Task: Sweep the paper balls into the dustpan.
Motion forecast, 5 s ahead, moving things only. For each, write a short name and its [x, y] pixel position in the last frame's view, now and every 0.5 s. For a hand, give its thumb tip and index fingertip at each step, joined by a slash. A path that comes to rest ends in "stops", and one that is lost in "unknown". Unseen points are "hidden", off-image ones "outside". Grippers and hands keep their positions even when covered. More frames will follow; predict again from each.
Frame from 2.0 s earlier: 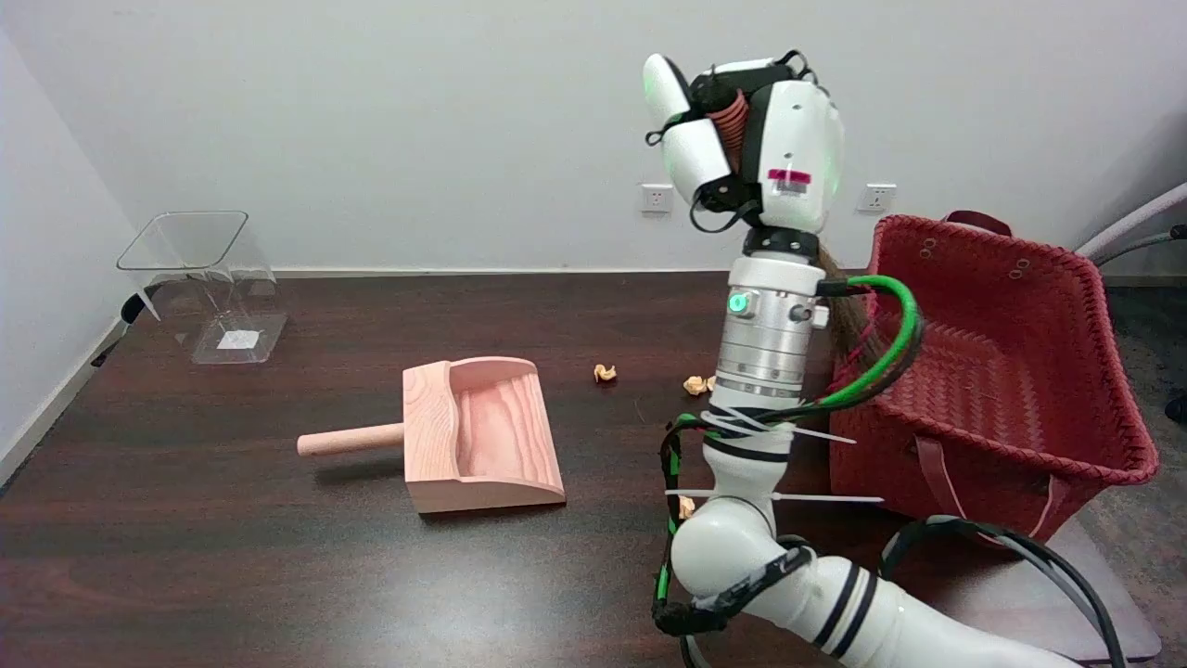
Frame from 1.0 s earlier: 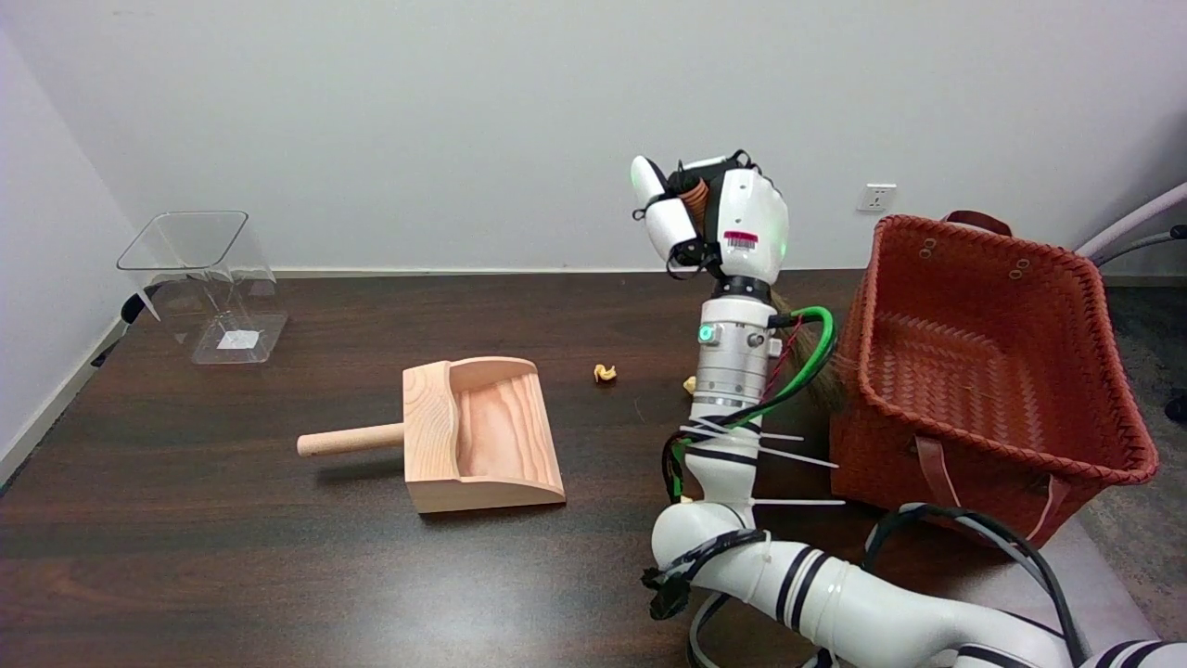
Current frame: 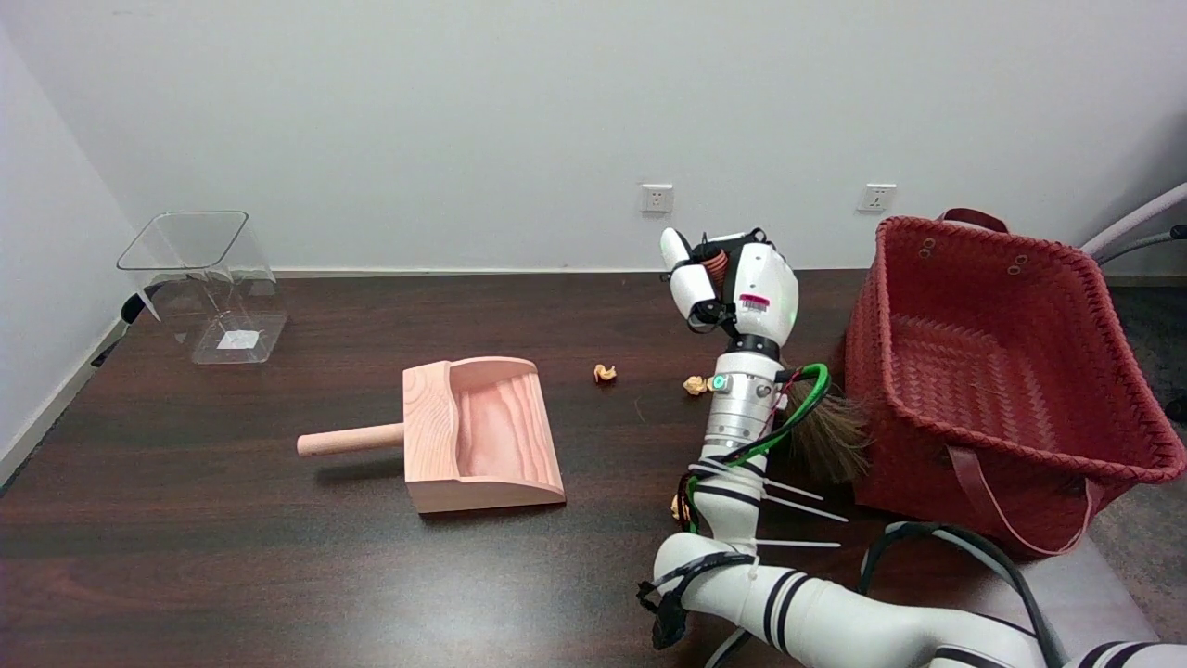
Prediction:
straw hand broom: [772, 377] [760, 382] [715, 383] [671, 373] [638, 366] [663, 345] [701, 340] [715, 355] [711, 392] [714, 425] [718, 440]
yellow paper ball: [695, 386] [695, 386] [657, 393] [598, 404] hidden [586, 406] stops
yellow paper ball: [683, 507] hidden hidden [638, 453] [573, 469] [609, 473] stops
yellow paper ball: [716, 384] hidden [669, 389] [605, 424] [513, 434] [488, 417] stops
white robot hand: [670, 232]/[695, 265] [666, 228]/[690, 267] [686, 209]/[690, 273] [722, 208]/[690, 296] [742, 206]/[693, 288] [747, 176]/[701, 271] [708, 159]/[689, 254] [637, 175]/[659, 239] [615, 218]/[643, 270] [629, 250]/[649, 304] [668, 258]/[679, 319]

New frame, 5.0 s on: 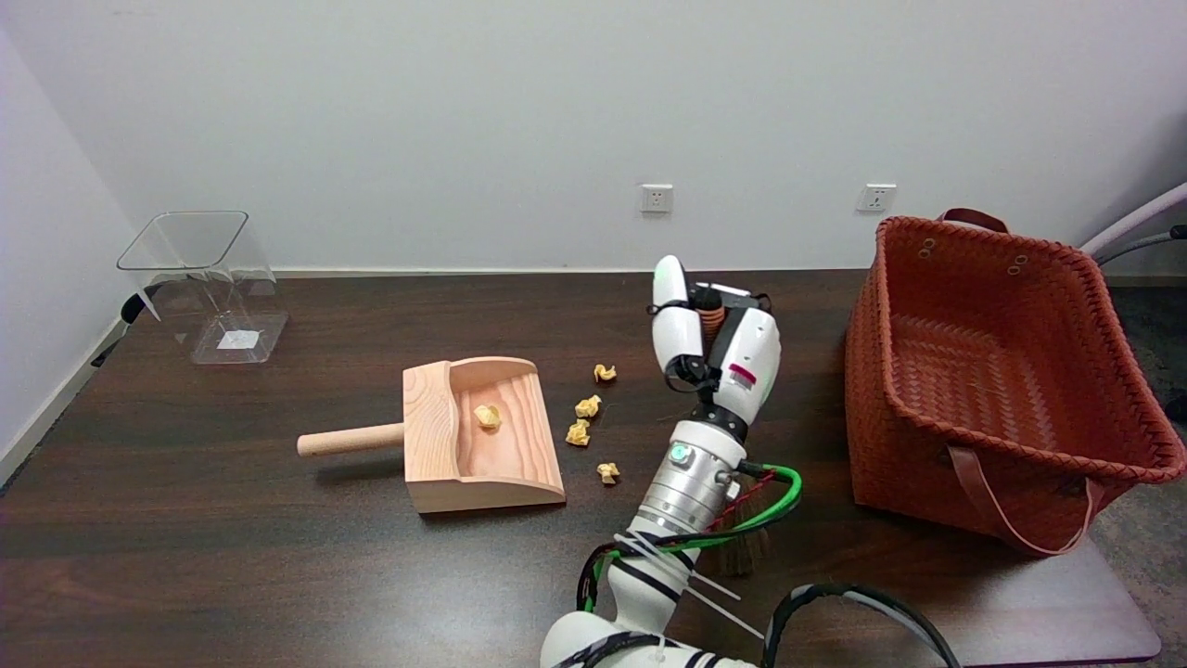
straw hand broom: [718, 440] [712, 440] [683, 413] [653, 386] [638, 341] [643, 301] [652, 292] [648, 311] [636, 343] [615, 366] [574, 376]
yellow paper ball: [605, 373] [605, 373] hidden hidden hidden [605, 373] [605, 373] [605, 373] [602, 374] [576, 382] [515, 421]
yellow paper ball: [586, 406] [586, 406] hidden hidden [586, 406] [586, 406] [586, 406] [586, 406] [586, 406] [576, 409] [531, 429]
yellow paper ball: [608, 473] [608, 473] [591, 473] [573, 473] [567, 474] [568, 475] [568, 475] [568, 475] [568, 475] [568, 475] [546, 470]
yellow paper ball: [579, 432] [579, 432] [575, 435] [571, 439] [569, 440] [569, 440] [569, 440] [569, 440] [569, 440] [569, 440] [541, 448]
white robot hand: [668, 258]/[679, 319] [701, 260]/[697, 330] [719, 240]/[694, 315] [737, 220]/[691, 299] [723, 175]/[674, 264] [666, 130]/[646, 227] [610, 137]/[623, 211] [578, 170]/[604, 227] [562, 196]/[588, 258] [572, 207]/[582, 284] [608, 212]/[585, 294]

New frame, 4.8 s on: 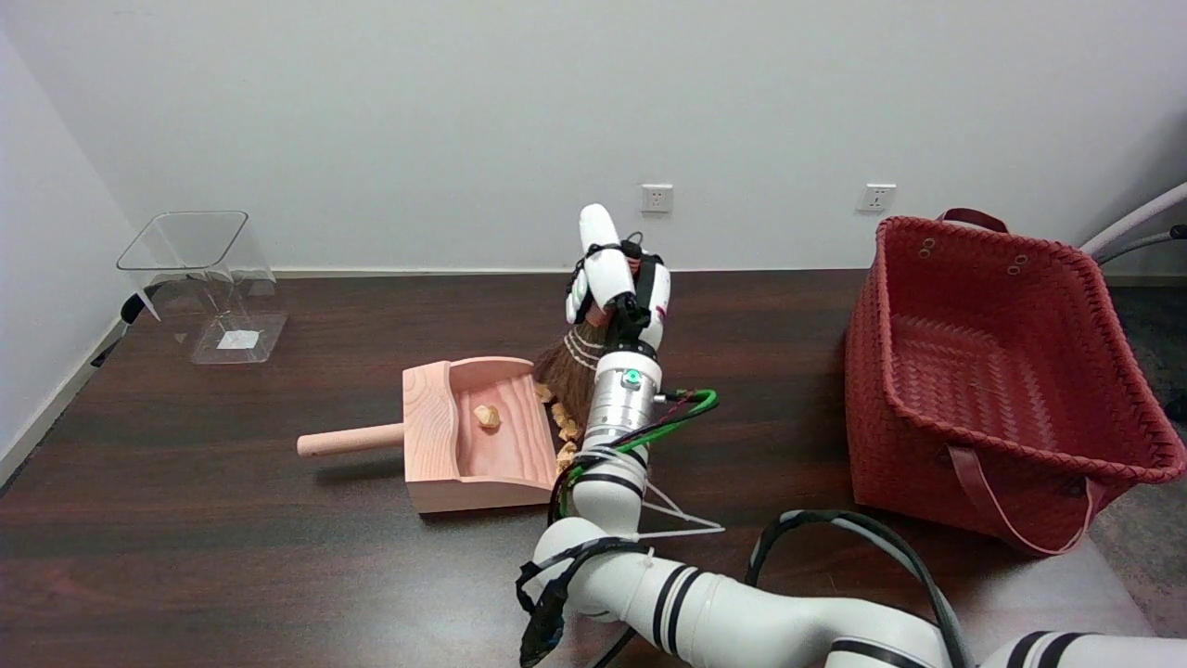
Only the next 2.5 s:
straw hand broom: [597, 371] [540, 384] [555, 362] [585, 341] [616, 319] [640, 302]
yellow paper ball: [542, 393] [475, 462] hidden hidden hidden hidden
yellow paper ball: [560, 414] [488, 453] hidden hidden hidden hidden
yellow paper ball: [568, 475] [514, 462] [467, 445] stops
yellow paper ball: [568, 442] [501, 456] hidden hidden hidden hidden
white robot hand: [593, 208]/[581, 293] [629, 217]/[592, 295] [670, 193]/[623, 271] [646, 170]/[621, 255] [622, 148]/[618, 239] [603, 130]/[616, 226]

